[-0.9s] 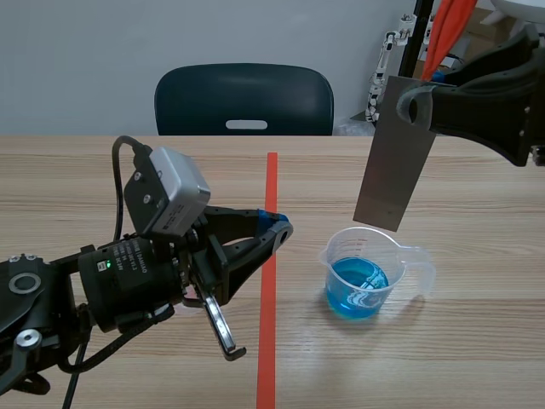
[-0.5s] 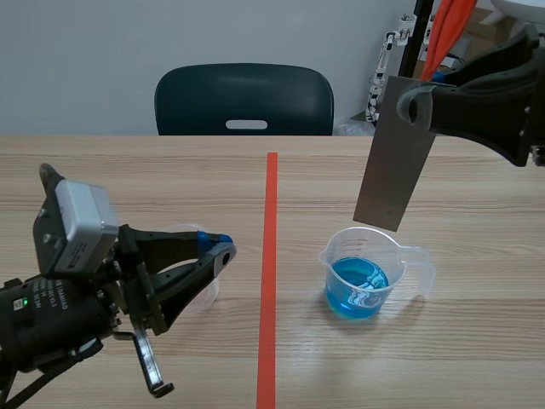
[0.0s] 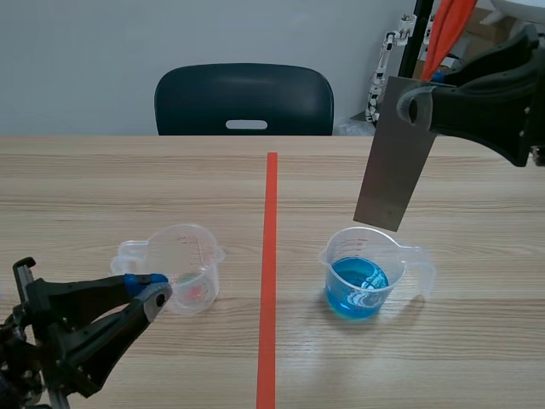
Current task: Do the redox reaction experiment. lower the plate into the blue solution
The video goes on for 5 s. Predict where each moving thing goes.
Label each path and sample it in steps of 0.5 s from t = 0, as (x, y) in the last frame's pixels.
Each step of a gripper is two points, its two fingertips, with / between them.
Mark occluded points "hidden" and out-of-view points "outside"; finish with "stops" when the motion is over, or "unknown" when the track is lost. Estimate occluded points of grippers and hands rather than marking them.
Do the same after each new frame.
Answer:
metal plate with red tab: (399, 146) (399, 150) (390, 179) (380, 207) (367, 229) (363, 240) stops
robot's left gripper: (165, 287)/(165, 287) (108, 337)/(116, 353) (25, 351)/outside outside outside outside outside stops
robot's right gripper: (413, 97)/(413, 96) (413, 100)/(413, 100) (392, 143)/(393, 142) (385, 172)/(385, 171) (366, 195)/(366, 195) (363, 209)/(363, 209) stops

